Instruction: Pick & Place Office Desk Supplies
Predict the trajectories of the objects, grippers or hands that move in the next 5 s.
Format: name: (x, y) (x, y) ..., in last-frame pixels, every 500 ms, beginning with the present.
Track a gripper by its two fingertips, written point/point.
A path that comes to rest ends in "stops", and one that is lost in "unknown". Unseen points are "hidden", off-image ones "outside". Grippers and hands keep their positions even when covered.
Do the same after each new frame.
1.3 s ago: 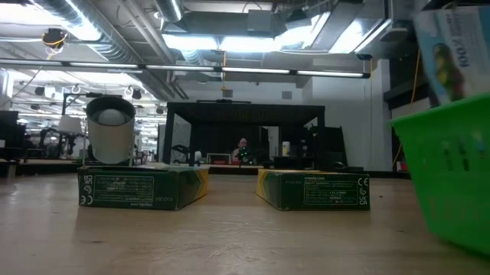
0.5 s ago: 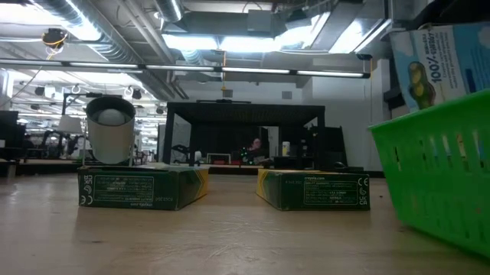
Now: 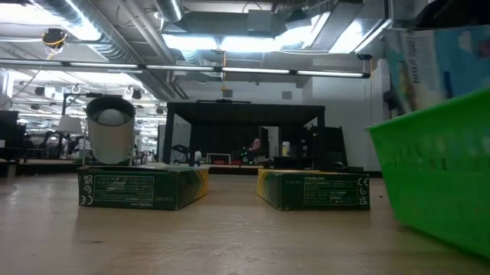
crayon box: (453, 90) (453, 112) (453, 134) (453, 157) stops
crayon box: (145, 186) (145, 186) (145, 186) (145, 186) (145, 186) (145, 186) (145, 186) (145, 186) (145, 186) (160, 175) (186, 157)
robot's left gripper: outside outside outside outside (155, 42)/(150, 39) (150, 103)/(144, 95) (155, 157)/(147, 142) (159, 171)/(152, 152) (168, 169)/(161, 150) (155, 176)/(144, 155) (170, 182)/(168, 179)
robot's right gripper: outside/(475, 102) outside/(466, 105) outside/(469, 105) outside/(459, 67) outside outside outside outside outside outside outside

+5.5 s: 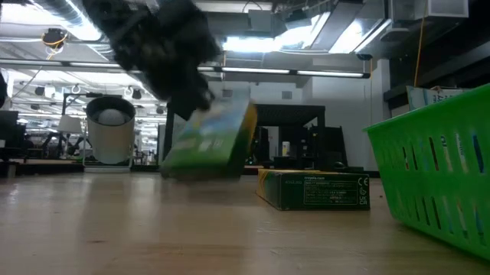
crayon box: (212, 138) (236, 33) (240, 18) (239, 16) (234, 17) (228, 22) (221, 37) (215, 36) (192, 11) (187, 1) (193, 1)
robot's left gripper: (212, 111)/(212, 111) (217, 8)/(217, 8) outside outside outside outside (209, 15)/(209, 15) (205, 13)/(205, 13) outside outside outside
robot's right gripper: outside outside outside outside/(266, 6) (246, 0)/(261, 9) (253, 7)/(254, 8) (250, 16)/(250, 16) (245, 10)/(258, 15) outside outside outside

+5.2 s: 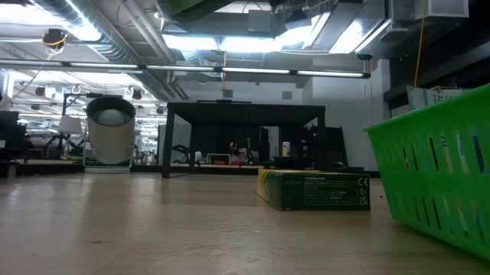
crayon box: (453, 157) (453, 157) (453, 157) (453, 157) (453, 157) (452, 157) (443, 157) (432, 157) (423, 157) (418, 157) (419, 157)
crayon box: (195, 2) (215, 6) hidden hidden hidden (464, 37) (464, 58) (471, 101) (453, 112) (443, 126) (446, 144)
green plastic basket: (444, 171) (444, 171) (444, 171) (444, 171) (444, 171) (444, 171) (443, 171) (440, 172) (435, 172) (431, 173) (430, 173)
robot's left gripper: outside outside (137, 12)/(131, 8) (149, 36)/(140, 31) (161, 42)/(152, 36) (164, 47)/(155, 42) stops
robot's right gripper: outside outside outside outside outside outside outside outside outside outside/(475, 142) outside/(462, 143)

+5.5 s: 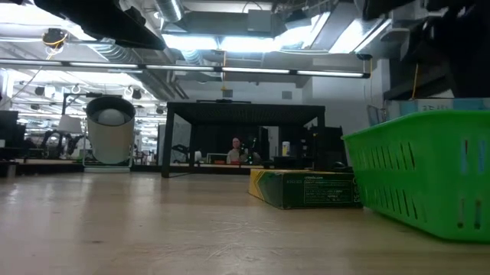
robot's left gripper: (164, 47)/(155, 42) (159, 45)/(147, 38) (203, 81)/(192, 77) (262, 120)/(260, 123) (268, 128)/(268, 128) (267, 144)/(267, 144) (266, 153)/(266, 153) (264, 160)/(264, 160) (264, 162)/(264, 162) (261, 168)/(261, 168) (271, 165)/(271, 165)
robot's right gripper: outside/(469, 126) (456, 43)/(432, 72) outside outside outside outside outside stops

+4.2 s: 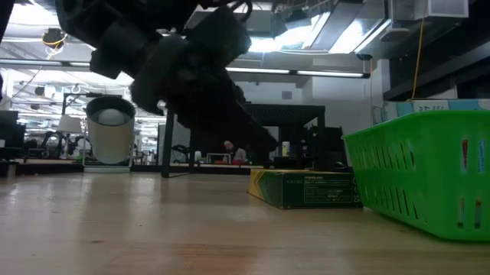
crayon box: (305, 188) (308, 188) (312, 187) (304, 186) (254, 160) (258, 180) (260, 189) stops
robot's left gripper: (276, 149)/(276, 149) (269, 158)/(269, 158) (274, 184)/(274, 184) (226, 239)/(226, 239) (174, 269)/(174, 269) (159, 273)/(159, 273) (189, 190)/(185, 189) (207, 158)/(202, 142) (240, 162)/(236, 146) (273, 177)/(267, 158) (264, 179)/(260, 171)

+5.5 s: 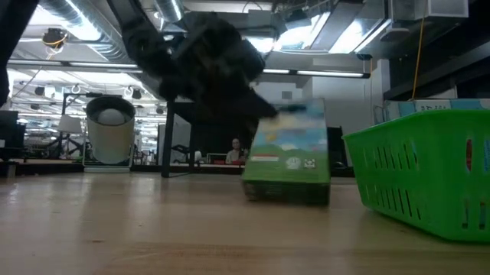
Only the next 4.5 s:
crayon box: (289, 154) (254, 32) (219, 17) (201, 7) (211, 6) (219, 4) (222, 3) (224, 2) hidden hidden
robot's left gripper: (273, 116)/(273, 116) (235, 0)/(235, 0) outside outside outside outside outside outside outside outside

